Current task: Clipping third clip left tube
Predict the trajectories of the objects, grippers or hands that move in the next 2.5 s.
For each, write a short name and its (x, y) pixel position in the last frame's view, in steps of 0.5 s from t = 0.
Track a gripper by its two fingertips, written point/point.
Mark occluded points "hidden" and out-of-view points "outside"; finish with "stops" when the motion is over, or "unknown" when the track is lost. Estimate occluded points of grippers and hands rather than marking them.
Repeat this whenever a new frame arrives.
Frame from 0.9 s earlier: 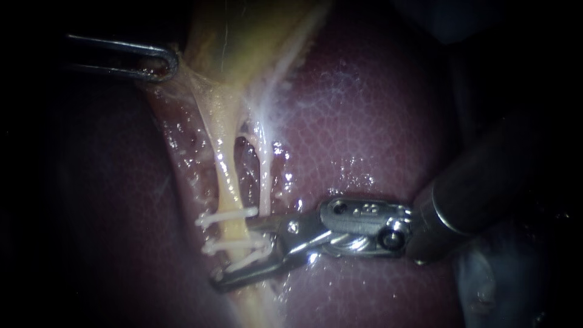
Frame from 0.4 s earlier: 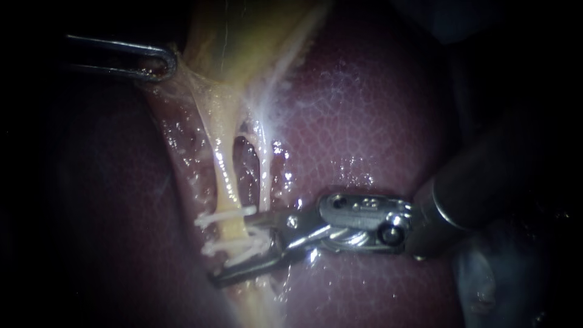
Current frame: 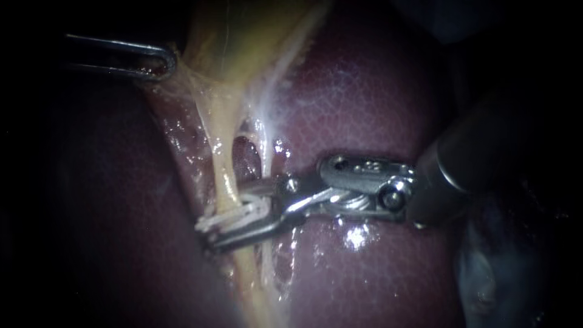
white surgical clip: (235, 214) (229, 179) (226, 158) (228, 148) stops
right gripper: (205, 244)/(200, 214) (198, 210)/(197, 174) (192, 185)/(191, 150) (193, 169)/(190, 142) (193, 160)/(194, 143) (191, 161)/(194, 149)

